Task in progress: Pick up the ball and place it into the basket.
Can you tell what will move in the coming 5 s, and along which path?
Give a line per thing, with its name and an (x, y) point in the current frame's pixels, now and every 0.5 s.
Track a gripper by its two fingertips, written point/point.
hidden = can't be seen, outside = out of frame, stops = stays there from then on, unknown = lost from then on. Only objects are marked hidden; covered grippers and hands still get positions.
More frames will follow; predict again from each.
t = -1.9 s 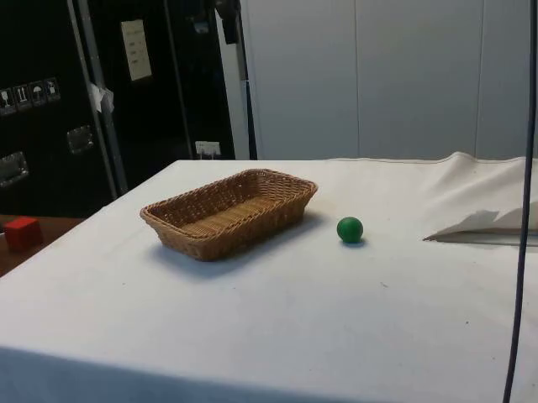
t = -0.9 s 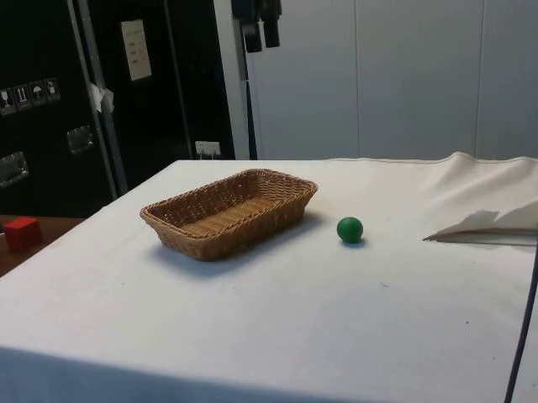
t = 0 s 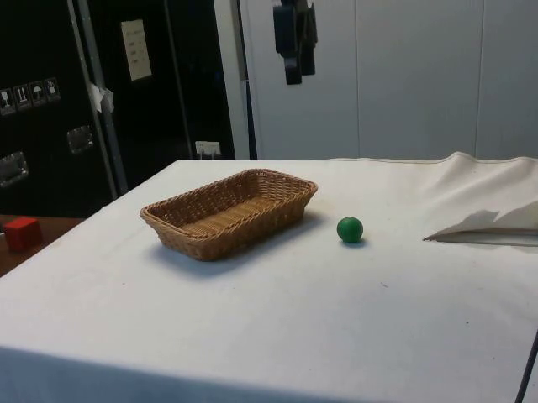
green ball: (350, 229) (350, 229) (350, 229) (350, 229) (350, 229) (350, 229) (350, 229) (350, 228) (351, 226) (350, 222) (344, 209)
black two-finger gripper: (293, 81)/(308, 72) (310, 110)/(323, 99) (326, 141)/(338, 128) (340, 171)/(351, 157) (346, 193)/(357, 175) (349, 208)/(359, 188) (350, 221)/(361, 200) (351, 231)/(361, 209) (351, 234)/(359, 217) (349, 234)/(356, 218) (344, 221)/(350, 205)

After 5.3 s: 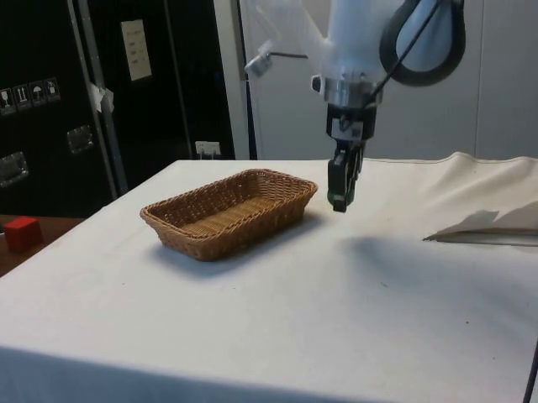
green ball: (340, 196) (326, 171) (311, 142) (295, 118) (273, 118) (250, 118) (234, 130) (227, 158) (220, 186) (219, 209) (222, 214)
black two-finger gripper: (340, 208)/(346, 192) (325, 184)/(332, 169) (310, 153)/(317, 140) (295, 129)/(302, 118) (273, 129)/(279, 118) (250, 129)/(257, 118) (234, 139)/(241, 128) (226, 167)/(233, 154) (218, 195)/(225, 181) (219, 218)/(224, 203) (220, 224)/(226, 208)

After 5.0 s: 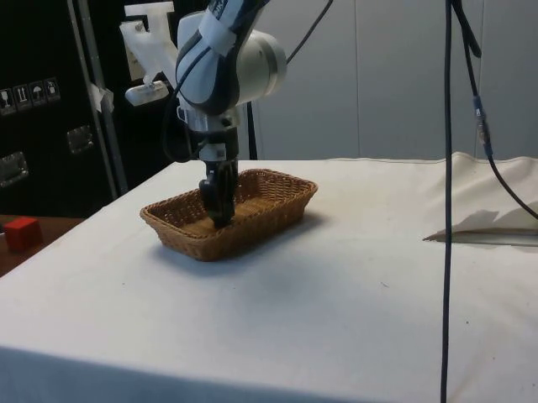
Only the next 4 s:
black two-finger gripper: (220, 224)/(226, 208) (217, 224)/(230, 203) (211, 208)/(229, 189) (209, 188)/(228, 171) (209, 165)/(227, 151) (213, 143)/(233, 129) (225, 135)/(244, 121) (239, 130)/(256, 116) (253, 125)/(268, 110)

